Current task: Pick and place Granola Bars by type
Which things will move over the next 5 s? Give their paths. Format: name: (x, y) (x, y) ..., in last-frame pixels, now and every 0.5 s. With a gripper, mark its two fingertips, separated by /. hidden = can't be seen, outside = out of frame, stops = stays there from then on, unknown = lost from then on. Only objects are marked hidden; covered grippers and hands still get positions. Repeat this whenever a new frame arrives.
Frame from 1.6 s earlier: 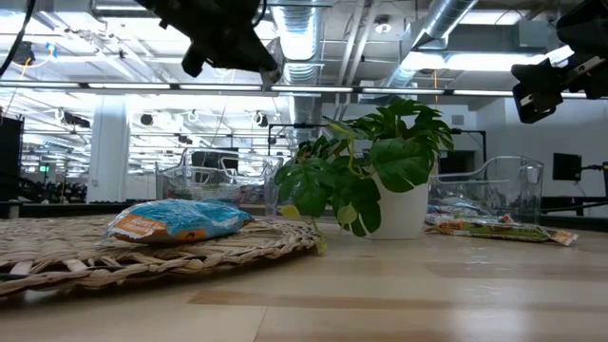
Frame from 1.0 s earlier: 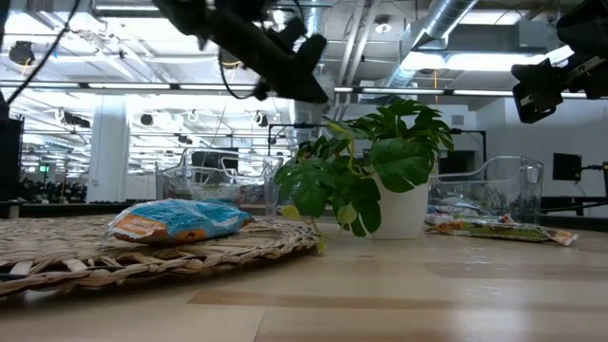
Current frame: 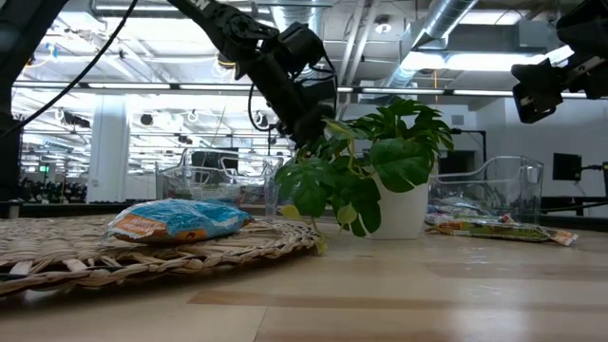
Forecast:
blue and orange granola bar: (179, 221) (179, 221) (179, 221) (179, 221) (179, 221) (179, 221) (177, 222) (213, 168) (258, 99) (303, 31) (345, 13)
plant in white pot: (369, 171) (369, 171) (369, 171) (369, 171) (369, 171) (369, 171) (369, 171) (374, 171) (381, 171) (387, 171) (390, 171)
robot's left gripper: (326, 159)/(329, 160) (328, 142)/(335, 143) (294, 113)/(295, 110) (202, 118)/(199, 99) (183, 149)/(194, 124) (192, 169)/(208, 158) (173, 202)/(191, 197) (174, 232)/(191, 230) (206, 222)/(210, 221) (307, 61)/(311, 48) (348, 7)/outside

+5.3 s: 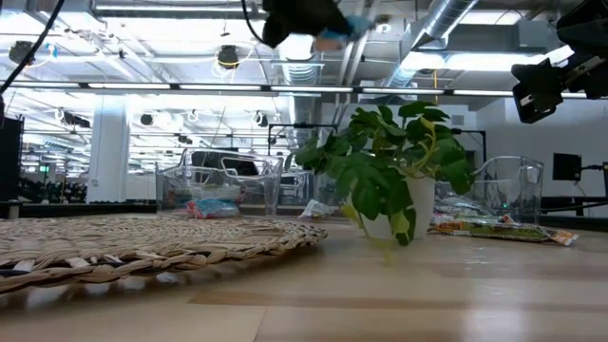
blue and orange granola bar: (348, 30) (312, 87) (316, 110) (320, 132) hidden hidden hidden hidden hidden hidden hidden
robot's left gripper: (345, 38)/(349, 34) (313, 90)/(316, 90) (310, 106)/(313, 106) (331, 147)/(333, 147) (326, 150)/(332, 151) (337, 123)/(344, 120) (245, 125)/(241, 113) (167, 129)/(151, 116) (154, 127)/(136, 117) (145, 82)/(122, 72) (143, 68)/(118, 57)

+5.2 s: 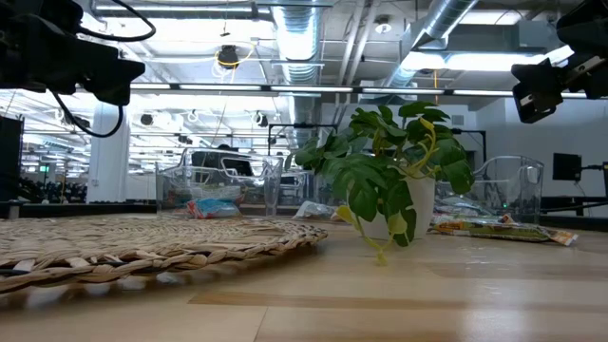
long green granola bar: (472, 221) (472, 221) (472, 221) (472, 221) (472, 221) (472, 221) (475, 222) (473, 209) (444, 148) (381, 98) (307, 83)
robot's right gripper: (556, 43)/(514, 72) (556, 43)/(514, 72) (541, 6)/(512, 52) (488, 115)/(495, 141) (472, 170)/(488, 181) (477, 207)/(492, 209) (477, 227)/(491, 226) (478, 223)/(481, 223) (443, 159)/(444, 160) (380, 88)/(381, 90) (303, 83)/(304, 83)

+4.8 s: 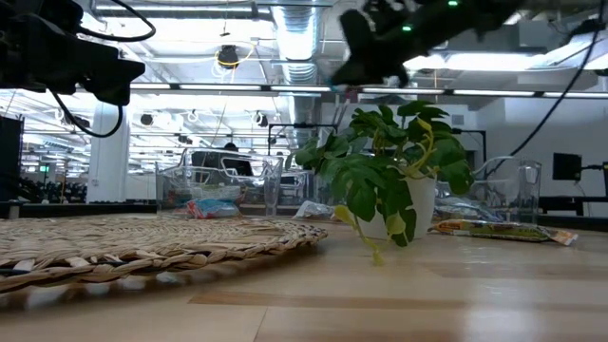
long green granola bar: (336, 84) (264, 83) (251, 111) (237, 147) (227, 199) (232, 202) stops
long green granola bar: (503, 232) (503, 232) (503, 232) (503, 232) (503, 232) (503, 232) (503, 232) (503, 232) (503, 232) (503, 232) (495, 217)
robot's right gripper: (334, 82)/(335, 82) (272, 92)/(273, 92) (253, 121)/(254, 120) (253, 142)/(253, 141) (253, 144)/(257, 138) (263, 102)/(268, 99) (393, 97)/(394, 104) (488, 130)/(490, 135) (496, 173)/(499, 179) (499, 209)/(503, 211) (500, 230)/(503, 228)

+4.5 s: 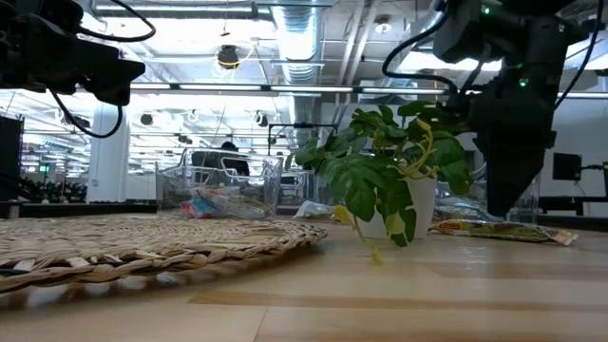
long green granola bar: (503, 232) (495, 217) (487, 202) (470, 172) (422, 104) (386, 93) (356, 118) (339, 143) (335, 175) (334, 200) (334, 202)
robot's right gripper: (499, 209)/(503, 211) (500, 230)/(503, 228) (500, 231)/(502, 231) (455, 173)/(459, 174) (409, 97)/(415, 99) (394, 92)/(400, 93) (347, 112)/(351, 111) (343, 160)/(344, 158) (345, 178)/(346, 175) (342, 166)/(345, 161) (363, 113)/(375, 111)

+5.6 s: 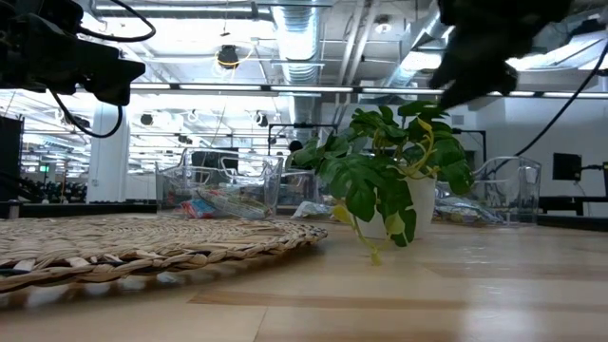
blue and orange granola bar: hidden hidden hidden hidden hidden hidden (600, 163) (523, 122) (442, 71) (397, 90) (375, 106)
robot's right gripper: (436, 88)/(441, 108) outside outside outside outside outside outside (512, 131)/(514, 133) (431, 61)/(436, 62) (392, 92)/(397, 91) (372, 121)/(375, 119)

